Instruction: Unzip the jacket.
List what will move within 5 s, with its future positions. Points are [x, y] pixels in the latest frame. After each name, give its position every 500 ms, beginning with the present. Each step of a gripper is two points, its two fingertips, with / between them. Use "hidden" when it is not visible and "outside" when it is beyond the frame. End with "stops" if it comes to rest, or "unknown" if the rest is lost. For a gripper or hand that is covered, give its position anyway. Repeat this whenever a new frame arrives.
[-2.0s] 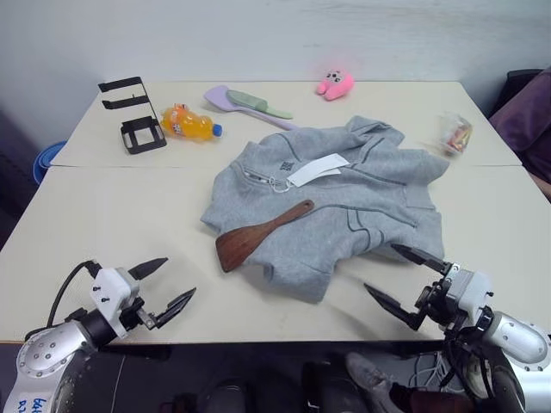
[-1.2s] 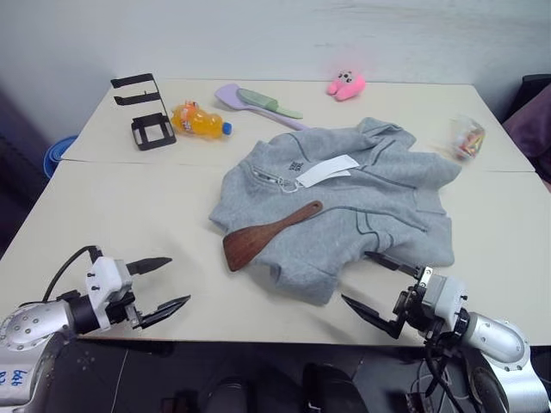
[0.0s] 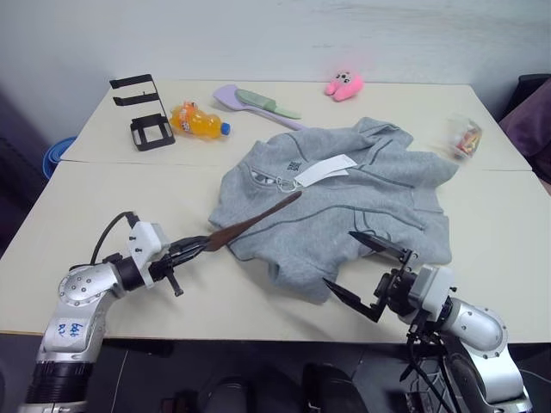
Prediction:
wooden spatula: [246, 225] [86, 196] [87, 213] [88, 220] stops
gray zip jacket: [334, 201] [334, 201] [334, 201] [334, 201] [335, 202] [330, 222] [321, 256] [323, 267] [324, 278] stops
white zipper pull tags: [325, 170] [325, 170] [325, 170] [325, 170] [325, 170] [317, 187] [306, 214] [306, 223] [305, 231] [304, 226] [303, 215]
left gripper: [211, 237]/[209, 244] [76, 224]/[81, 227] [31, 200]/[67, 201] [149, 195]/[183, 226] [255, 237]/[257, 263] [227, 266]/[226, 274] [203, 285]/[200, 301] [214, 263]/[214, 292] [226, 241]/[229, 282] [244, 230]/[247, 272] [254, 228]/[258, 267]
right gripper: [348, 232]/[322, 278] [328, 219]/[304, 270] [357, 224]/[333, 270] [386, 235]/[367, 271] [405, 245]/[392, 264] [412, 288]/[409, 295] [410, 315]/[410, 330] [391, 266]/[383, 296] [371, 217]/[357, 262] [328, 210]/[324, 242] [308, 211]/[311, 220]

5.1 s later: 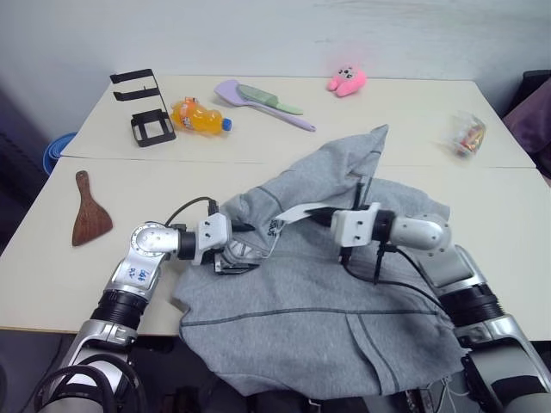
white zipper pull tags: [303, 213] [333, 214] [335, 226] [335, 226] [329, 224] [394, 226] [480, 234] [546, 240] [536, 235] [546, 254] [529, 239]
left gripper: [256, 228]/[260, 266] [253, 231]/[259, 268] [251, 235]/[257, 272] [256, 241]/[261, 278] [256, 241]/[261, 278] [255, 241]/[260, 278] [254, 242]/[260, 279] [253, 242]/[258, 279] [249, 244]/[255, 281] [251, 245]/[256, 282] [247, 248]/[252, 286]
right gripper: [304, 211]/[308, 215] [370, 213]/[369, 222] [428, 227]/[419, 243] [343, 214]/[339, 244] [312, 215]/[320, 237] outside outside outside outside outside outside

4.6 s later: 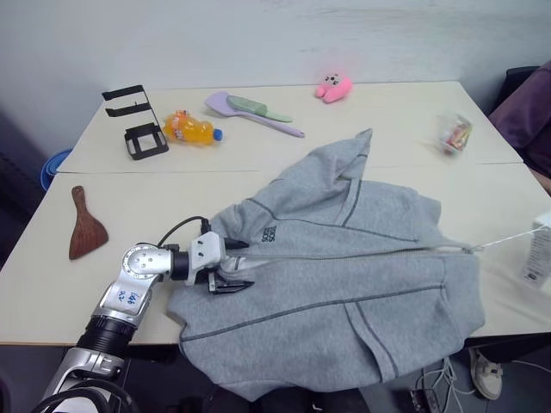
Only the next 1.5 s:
white zipper pull tags: [541, 251] [526, 235] [511, 220] [492, 232]
left gripper: [250, 245]/[255, 283] [247, 249]/[252, 287] [244, 252]/[248, 291] [241, 256]/[247, 296]

